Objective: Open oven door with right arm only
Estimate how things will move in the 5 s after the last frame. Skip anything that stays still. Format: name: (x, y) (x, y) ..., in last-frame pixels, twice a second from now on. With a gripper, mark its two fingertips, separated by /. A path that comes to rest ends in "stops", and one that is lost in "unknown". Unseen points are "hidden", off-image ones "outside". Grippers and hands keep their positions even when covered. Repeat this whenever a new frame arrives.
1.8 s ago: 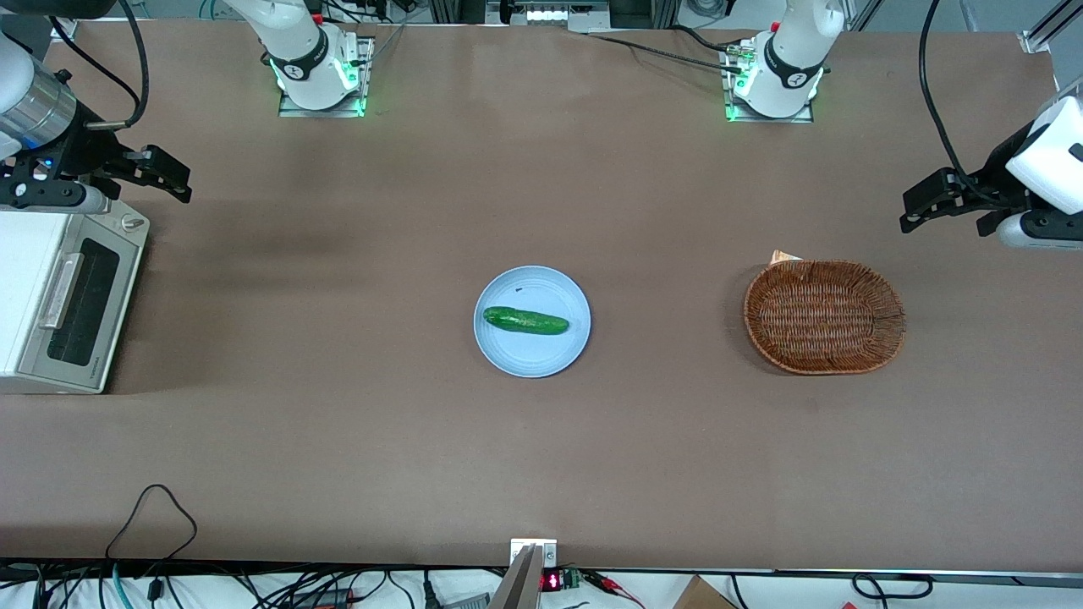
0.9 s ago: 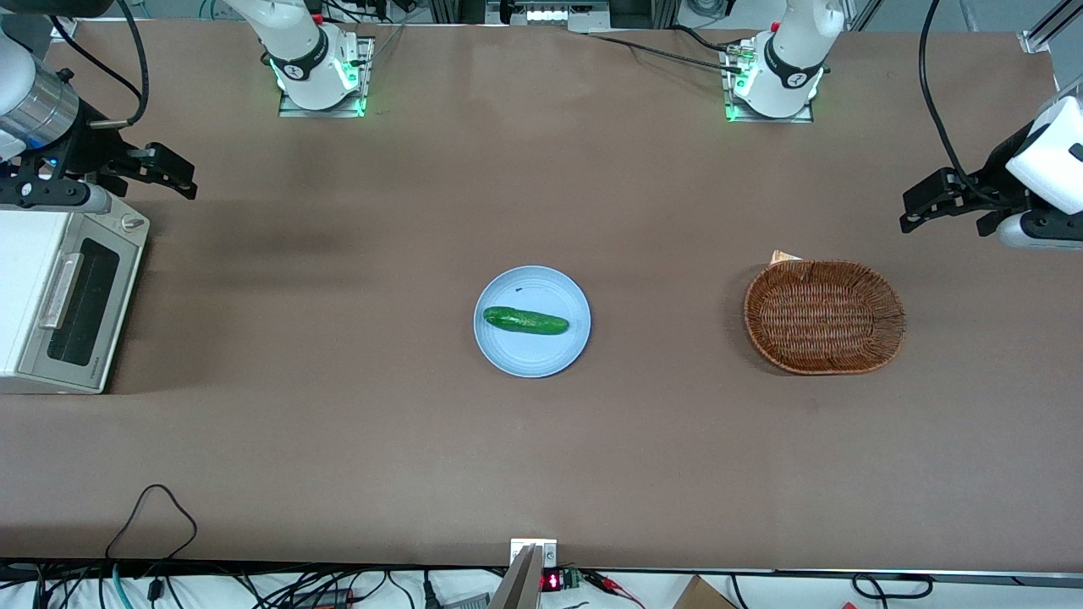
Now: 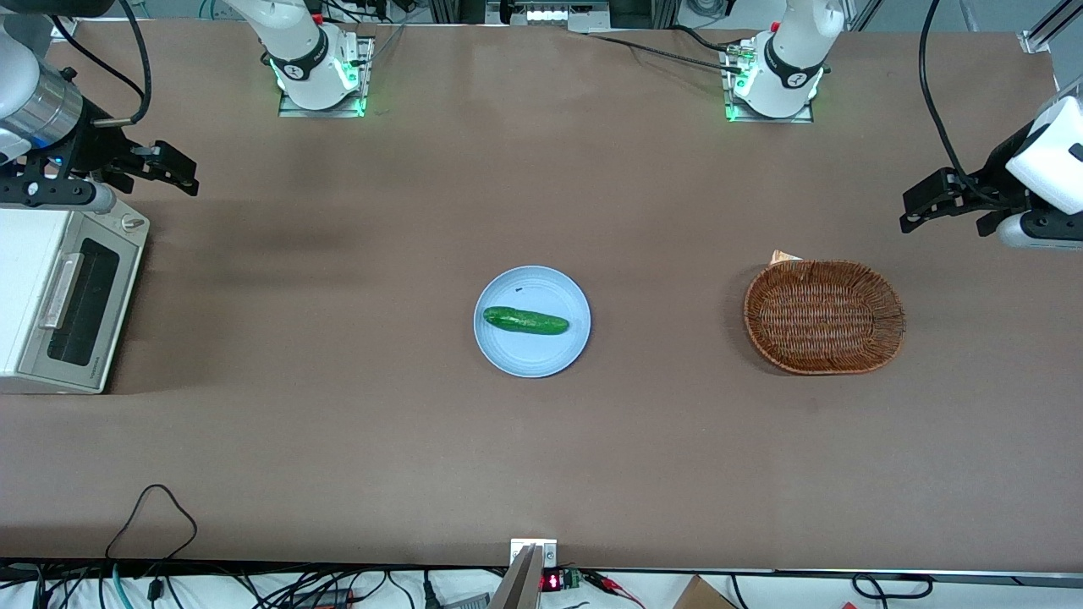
left gripper: (196, 195)/(198, 183) (182, 194)/(176, 152) (172, 196)/(175, 158) (123, 220)/(128, 190) (75, 244)/(81, 223) (35, 266)/(42, 252) (39, 276)/(48, 263) (44, 282)/(52, 270) (48, 286)/(57, 277) stops

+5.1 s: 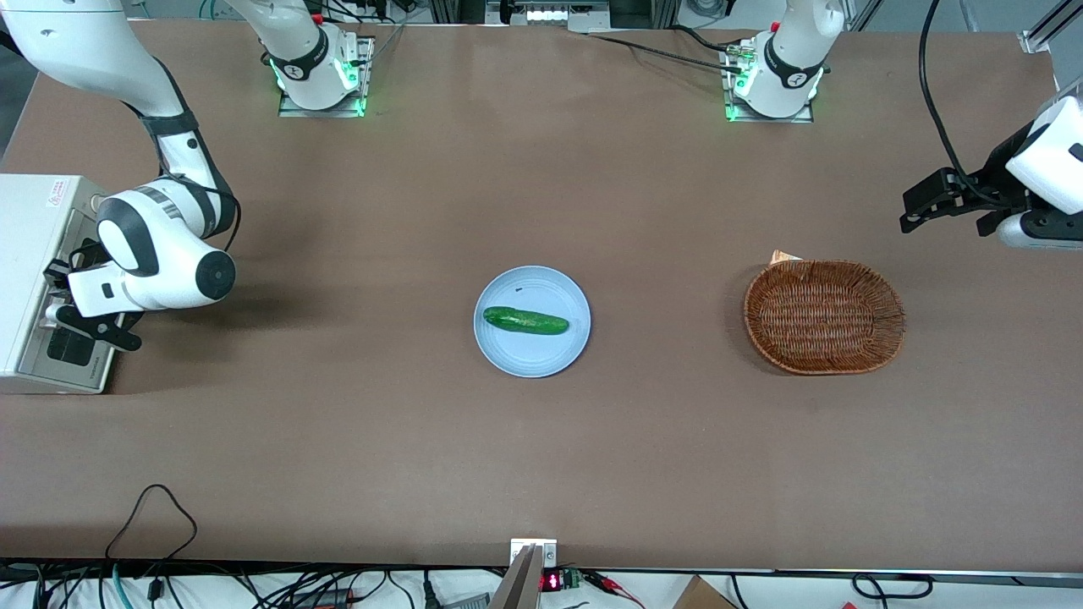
toaster oven door: (81, 303) (83, 303) (92, 301) (110, 302) (127, 304) (142, 310) (148, 313) (154, 316) stops
left gripper: (54, 289)/(61, 284) (57, 289)/(64, 284) (75, 288)/(82, 283) (109, 290)/(116, 285) (142, 296)/(149, 291) (169, 304)/(174, 299) (180, 309)/(184, 304) (191, 314)/(194, 309) (197, 316)/(202, 310) (209, 312)/(217, 300) (242, 296)/(259, 284)

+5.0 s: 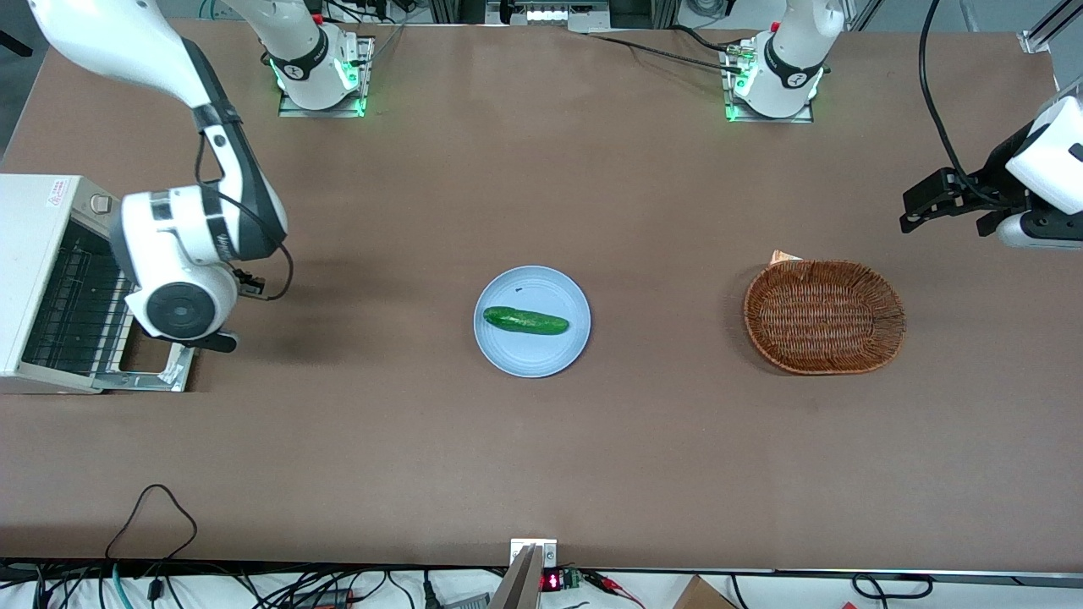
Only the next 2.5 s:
left gripper: (242, 296)/(259, 284) (216, 256)/(220, 241) (176, 211)/(176, 198) (185, 213)/(185, 201) (196, 217)/(197, 205) (203, 220)/(205, 208)

